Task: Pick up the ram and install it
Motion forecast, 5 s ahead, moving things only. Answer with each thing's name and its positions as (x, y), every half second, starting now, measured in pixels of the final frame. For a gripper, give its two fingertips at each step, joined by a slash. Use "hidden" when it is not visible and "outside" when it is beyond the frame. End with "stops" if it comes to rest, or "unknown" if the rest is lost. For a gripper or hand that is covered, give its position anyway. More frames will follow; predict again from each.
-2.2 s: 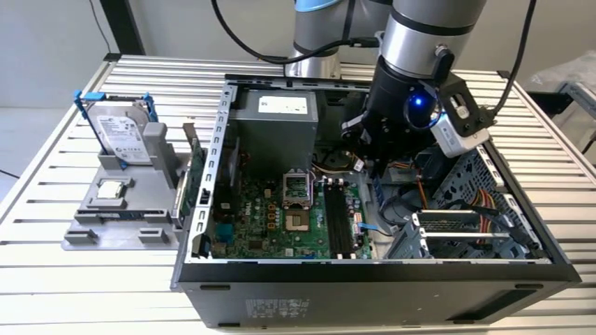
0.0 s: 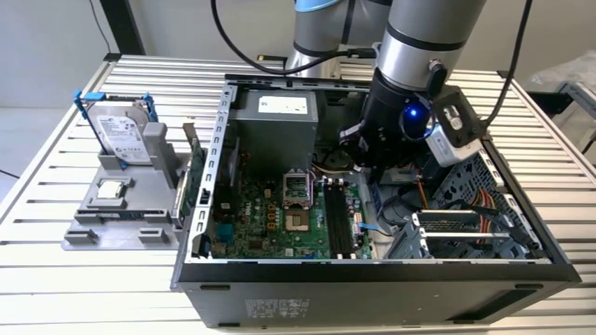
RAM stick: (373, 186) (372, 188) (371, 190) (370, 193) (369, 195) (368, 198) (367, 200) (366, 202) (365, 204) stops
gripper: (372, 180)/(372, 180) (371, 182)/(371, 182) (370, 185)/(370, 185) (369, 187)/(369, 187) (369, 189)/(369, 189) (368, 191)/(368, 191) (367, 194)/(367, 194) (366, 196)/(366, 196) (366, 198)/(366, 198) stops

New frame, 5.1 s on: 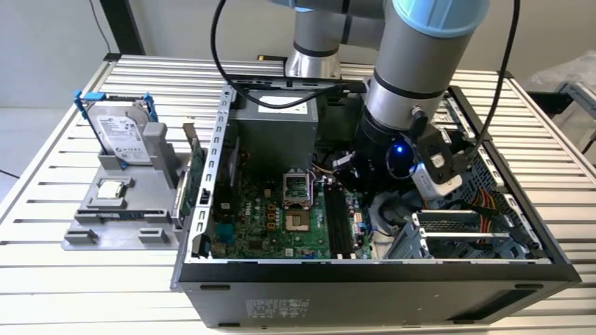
RAM stick: (364, 207) (361, 208) (361, 208) (361, 209) (359, 210) (358, 211) stops
gripper: (364, 203)/(364, 203) (362, 204)/(362, 204) (361, 205)/(361, 205) (360, 206)/(360, 206) (359, 207)/(359, 207) (358, 207)/(358, 207) (357, 208)/(357, 208) stops

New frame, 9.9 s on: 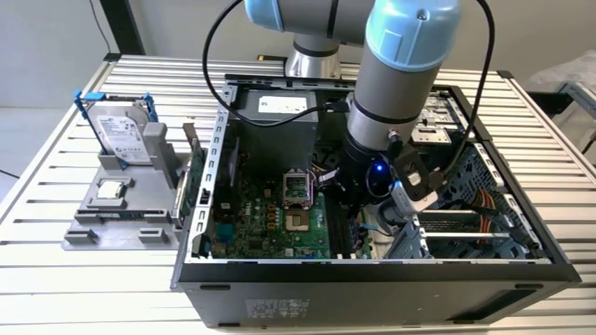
gripper: (350, 214)/(350, 214) (350, 214)/(350, 214) (350, 214)/(350, 214) (350, 214)/(350, 214) (351, 213)/(351, 213) (350, 213)/(350, 213) (348, 213)/(348, 213) (348, 214)/(348, 214) (347, 215)/(347, 215) (347, 215)/(347, 215) (373, 210)/(323, 211)

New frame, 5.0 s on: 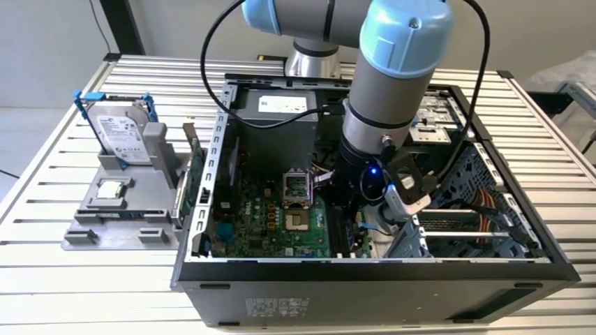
gripper: (373, 210)/(323, 211) (374, 210)/(323, 211) (375, 207)/(323, 208) (376, 204)/(324, 204) (378, 200)/(325, 200) (378, 199)/(325, 200) (350, 204)/(350, 204) stops

